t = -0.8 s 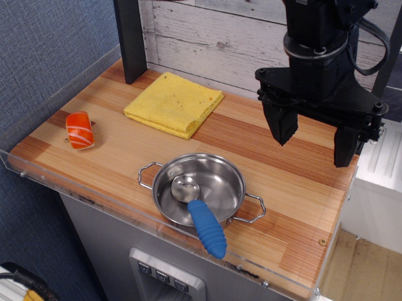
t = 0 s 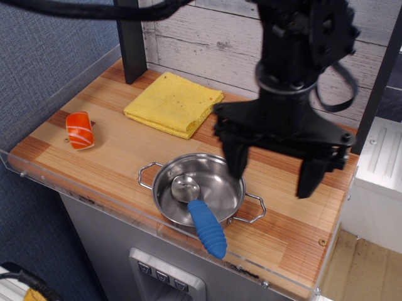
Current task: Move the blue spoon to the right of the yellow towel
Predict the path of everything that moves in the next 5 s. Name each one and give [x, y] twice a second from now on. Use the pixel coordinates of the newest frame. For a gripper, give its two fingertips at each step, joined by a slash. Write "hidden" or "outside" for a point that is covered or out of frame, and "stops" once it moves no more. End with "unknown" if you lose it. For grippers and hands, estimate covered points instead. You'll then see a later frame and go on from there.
blue-handled spoon: [201, 218] [201, 218] [201, 218] [201, 218] [201, 218] [201, 218] [198, 212] [203, 193] [220, 151] [246, 123] [270, 121]
black robot gripper: [236, 177]/[303, 198] [196, 223]/[267, 225] [180, 240]/[246, 230] [185, 245]/[248, 233] [185, 253]/[245, 240] [189, 256]/[236, 246] [191, 249]/[228, 241] [198, 230]/[234, 222] [227, 188]/[260, 176] [266, 158]/[285, 143] [296, 152]/[305, 136]

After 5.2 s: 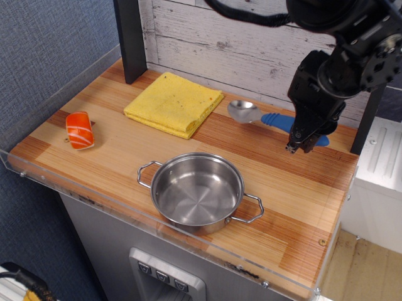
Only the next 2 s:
blue-handled spoon: [279, 122] [282, 131] stops
black robot gripper: [307, 152]/[313, 135] [310, 159]/[315, 141] [307, 166]/[312, 149] [305, 163]/[329, 132] [293, 156]/[323, 126]

